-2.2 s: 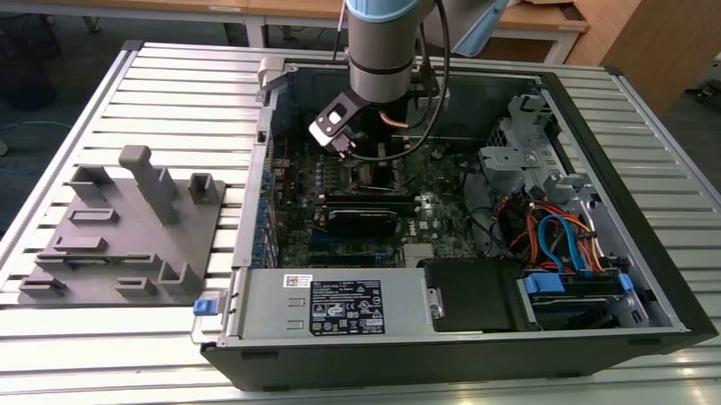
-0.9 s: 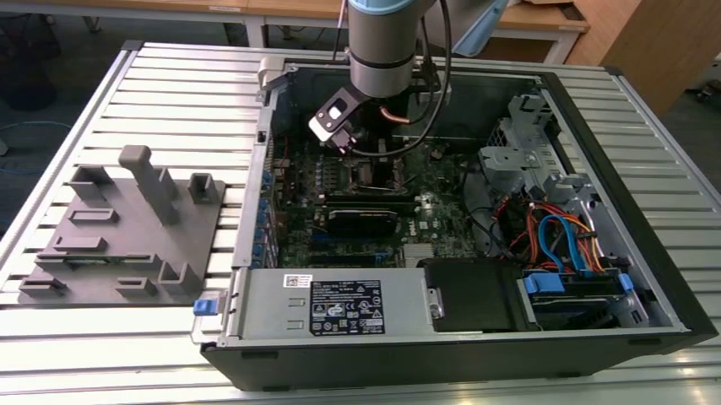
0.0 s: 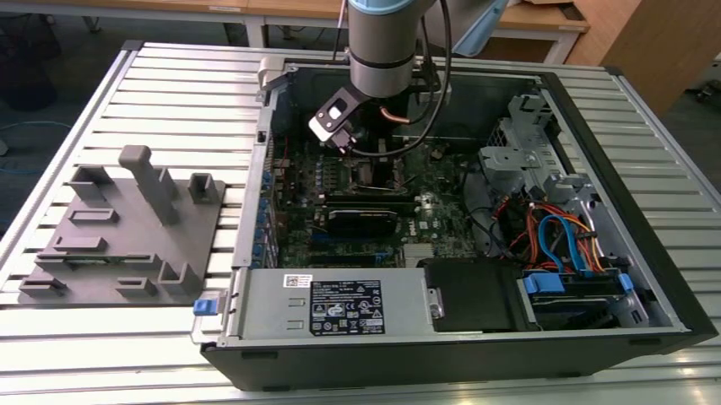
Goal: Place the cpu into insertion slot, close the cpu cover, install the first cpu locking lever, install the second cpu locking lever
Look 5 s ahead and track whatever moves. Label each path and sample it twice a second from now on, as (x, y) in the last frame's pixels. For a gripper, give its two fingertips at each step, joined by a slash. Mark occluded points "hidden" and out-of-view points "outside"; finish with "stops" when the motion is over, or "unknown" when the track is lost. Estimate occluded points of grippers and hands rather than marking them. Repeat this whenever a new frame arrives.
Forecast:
gripper: (379, 193)/(375, 169) (379, 192)/(375, 168) (379, 189)/(376, 168) (378, 185)/(376, 173) (377, 181)/(377, 177) stops

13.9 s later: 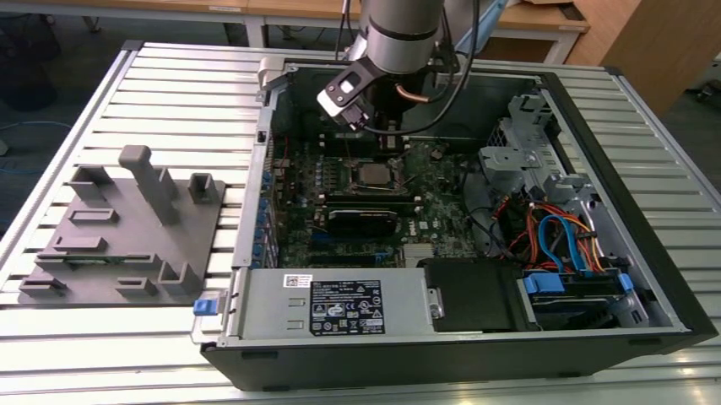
gripper: (380, 169)/(380, 169) (380, 167)/(380, 167) (379, 167)/(379, 167) (380, 165)/(380, 165) (380, 162)/(380, 161) (380, 161)/(380, 161) (385, 161)/(385, 161) (390, 161)/(390, 161) (390, 160)/(390, 159) stops

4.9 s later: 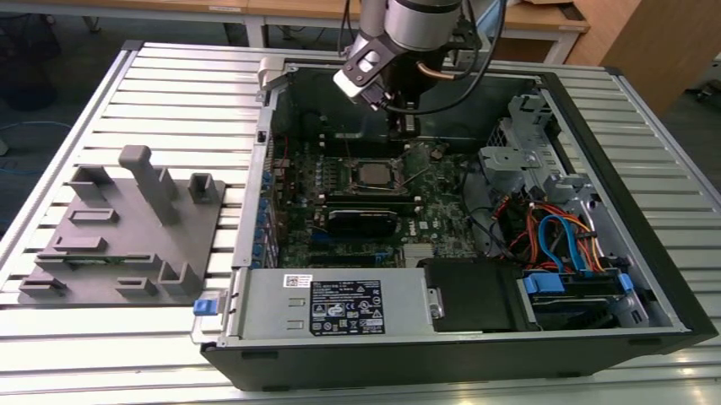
gripper: (393, 156)/(393, 156) (398, 156)/(398, 156) (404, 156)/(403, 156) (406, 156)/(406, 156) (407, 156)/(407, 156) (408, 156)/(408, 156) stops

